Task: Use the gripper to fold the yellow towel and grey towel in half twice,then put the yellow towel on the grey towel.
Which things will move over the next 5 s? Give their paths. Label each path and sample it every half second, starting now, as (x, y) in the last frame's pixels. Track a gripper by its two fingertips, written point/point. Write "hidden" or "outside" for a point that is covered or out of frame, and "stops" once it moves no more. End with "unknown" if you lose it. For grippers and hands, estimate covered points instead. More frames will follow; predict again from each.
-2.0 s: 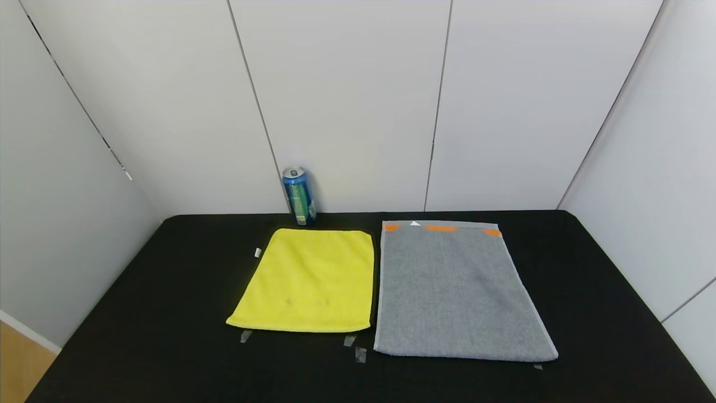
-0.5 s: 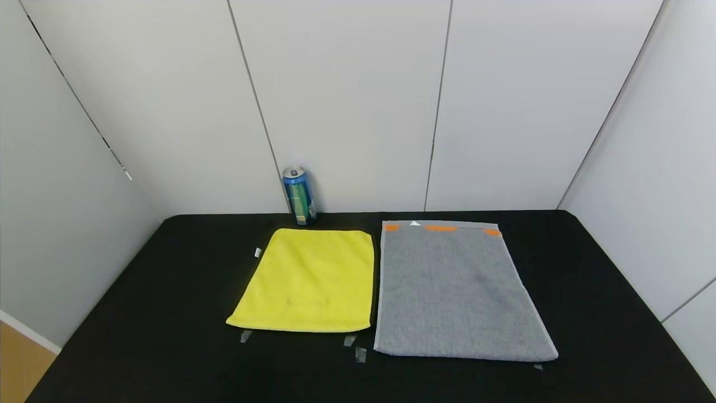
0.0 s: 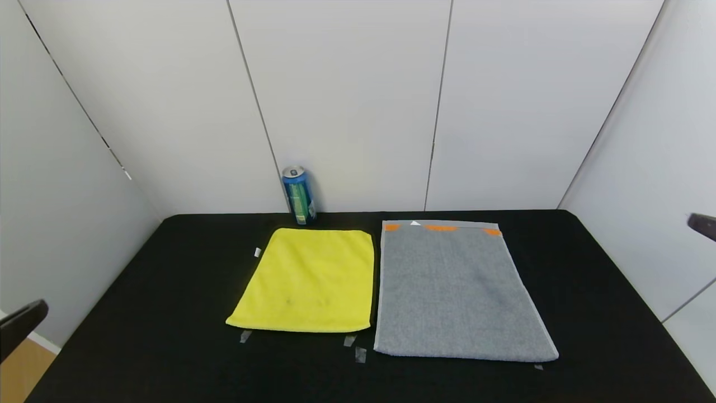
robot's left gripper: outside/(37, 311) (11, 229)/(93, 224) (76, 237)/(133, 225) (140, 271)/(183, 257) (182, 296)/(217, 282) (199, 313)/(232, 303) (215, 319)/(247, 310) (223, 320)/(254, 313) (227, 318)/(257, 311) (233, 317)/(263, 311) (239, 316)/(254, 313)
robot's right gripper: (705, 227)/outside (545, 179)/(591, 185) (416, 203)/(463, 207) (354, 238)/(397, 243) (348, 278)/(388, 282) (345, 291)/(384, 297) stops

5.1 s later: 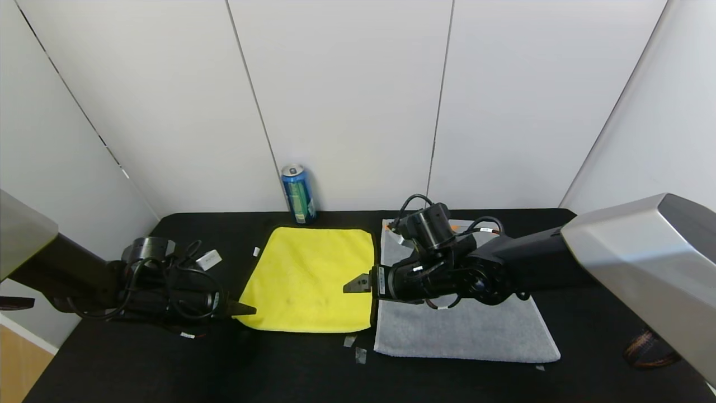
yellow towel: (310, 283) (310, 283) (310, 283) (310, 283) (310, 283) (310, 283) (310, 283) (310, 283) (308, 284) (303, 290) (296, 302)
robot's left gripper: (240, 316)/(253, 314) (245, 314)/(248, 314) (245, 314)/(246, 313) (244, 314)/(246, 314) (244, 314)/(246, 314) (244, 314)/(246, 314) (244, 314)/(246, 314) (243, 314)/(245, 314) (238, 314)/(240, 314) (219, 316)/(222, 316) (206, 326)/(208, 326)
robot's right gripper: (348, 290)/(387, 296) (348, 291)/(387, 297) (342, 301)/(382, 306) (338, 313)/(378, 317) (338, 318)/(378, 323) (336, 321)/(376, 325) (347, 323)/(366, 324) (356, 324)/(358, 324) (361, 321)/(363, 321) (361, 322)/(363, 322) (366, 340)/(369, 340)

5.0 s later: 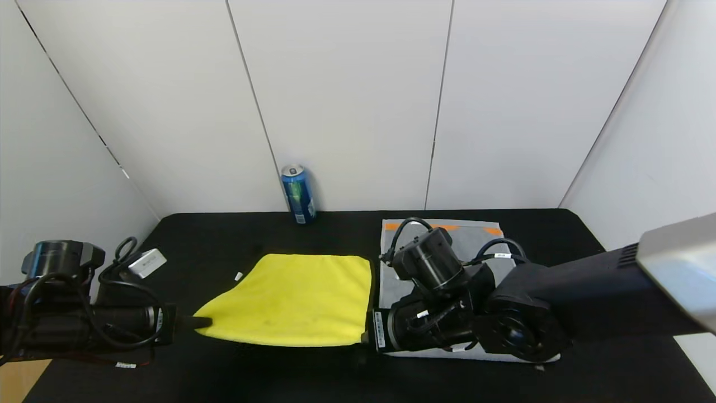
yellow towel: (296, 302) (294, 320) (293, 316) (297, 302) (297, 299) (303, 299) (305, 299) stops
robot's left gripper: (206, 326)/(208, 326) (198, 346)/(200, 346) (197, 336)/(199, 335) (208, 307)/(210, 307) (221, 284)/(223, 284) (237, 283)/(239, 283) (239, 279)/(245, 279) (232, 275)/(253, 274) (222, 268)/(250, 267) (206, 272)/(238, 266) (211, 296)/(242, 286)
robot's right gripper: (366, 340)/(369, 340) (366, 360)/(369, 359) (367, 332)/(370, 332) (365, 297)/(368, 298) (367, 277)/(370, 278) (370, 272)/(372, 273) (367, 272)/(374, 273) (357, 267)/(383, 272) (362, 254)/(395, 262) (365, 251)/(403, 260) (364, 256)/(405, 265)

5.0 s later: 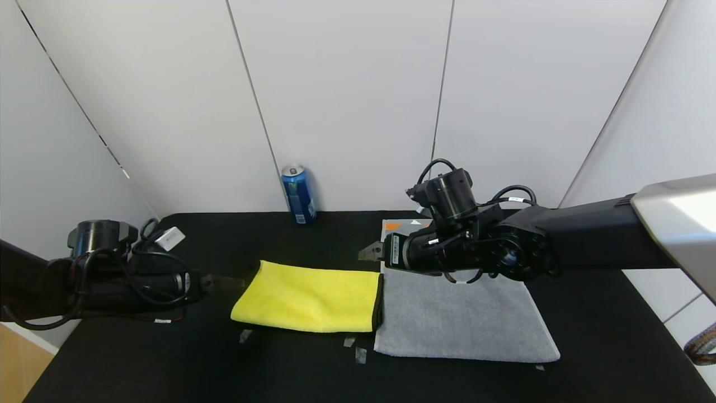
yellow towel: (310, 298) (310, 298) (310, 298) (310, 298) (310, 298) (307, 297) (291, 295) (271, 292) (277, 293) (286, 295) (294, 297)
robot's left gripper: (211, 296)/(242, 286) (222, 303)/(252, 294) (236, 307)/(266, 300) (240, 310)/(270, 304) (245, 310)/(264, 306) (252, 307)/(255, 307) (235, 299)/(237, 299) (209, 289)/(211, 288) (230, 288)/(233, 288) (269, 287)/(272, 287) (294, 299)/(297, 299)

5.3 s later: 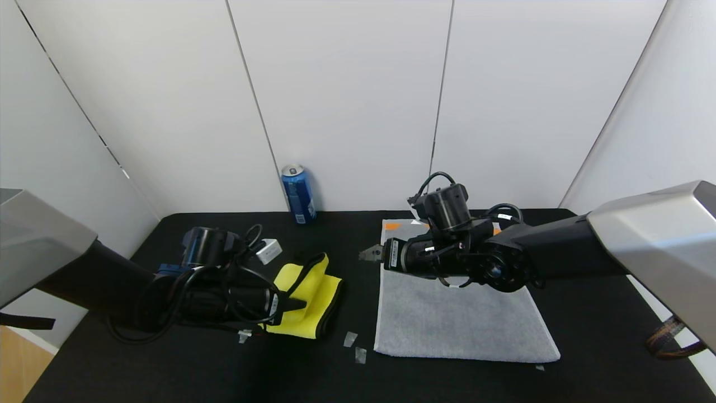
robot's left gripper: (301, 305)/(303, 306) (293, 304)/(313, 311) (279, 282)/(307, 290) (269, 280)/(300, 287) (281, 297)/(312, 306) (285, 307)/(316, 320) (285, 310)/(316, 325) (288, 315)/(320, 332) (286, 313)/(317, 330) (278, 294)/(311, 311) (283, 288)/(319, 305)
robot's right gripper: (364, 257)/(403, 267) (365, 258)/(403, 268) (365, 258)/(403, 268) (365, 259)/(403, 269) (365, 259)/(403, 269) (366, 259)/(403, 269) (366, 261)/(403, 270) (365, 261)/(403, 271) (365, 262)/(403, 271) (365, 262)/(403, 271) (380, 257)/(418, 268)

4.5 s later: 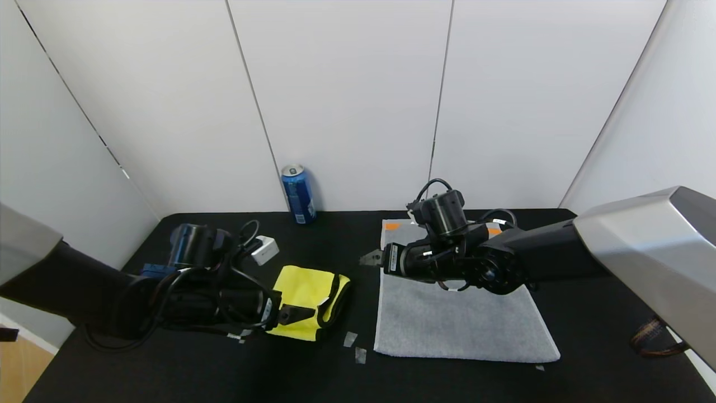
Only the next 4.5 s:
robot's left gripper: (279, 296)/(311, 312) (282, 288)/(317, 305) (314, 314)/(354, 333) (335, 331)/(376, 356) (352, 341)/(392, 366) (362, 339)/(400, 364) (366, 339)/(403, 361) (369, 339)/(406, 361) (371, 337)/(408, 358) (377, 343)/(414, 366)
robot's right gripper: (365, 262)/(403, 271) (377, 258)/(415, 268) (439, 257)/(479, 271) (513, 292)/(557, 305) (533, 315)/(577, 327) (541, 328)/(582, 339) (533, 320)/(570, 331) (533, 324)/(571, 335) stops

